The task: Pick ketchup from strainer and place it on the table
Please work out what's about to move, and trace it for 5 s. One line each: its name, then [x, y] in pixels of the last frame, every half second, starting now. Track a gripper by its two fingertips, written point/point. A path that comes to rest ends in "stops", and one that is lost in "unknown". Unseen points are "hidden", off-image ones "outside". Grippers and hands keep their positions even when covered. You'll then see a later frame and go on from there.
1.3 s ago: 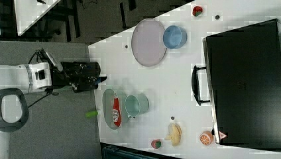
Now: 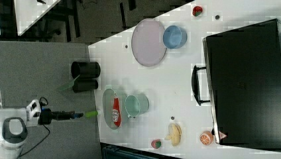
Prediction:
red ketchup bottle: [116, 112] [116, 112] [116, 112] [116, 112] [115, 111] [112, 111] [98, 105] [101, 91] [123, 76] [140, 82] [157, 88]
black robot gripper: [83, 115]/[75, 114] [98, 118]/[90, 119] [107, 117]/[100, 118] [116, 116]/[110, 116] [119, 115]/[113, 115] [116, 115]/[109, 114] [101, 110]/[94, 109] [105, 96]/[98, 94] [126, 82]/[119, 79] [141, 87]/[134, 84] [156, 92]/[150, 89]

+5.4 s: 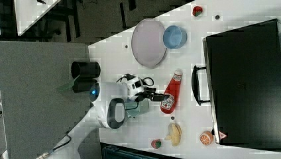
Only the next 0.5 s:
black robot gripper: [169, 97]/[164, 94] [138, 86]/[126, 76]

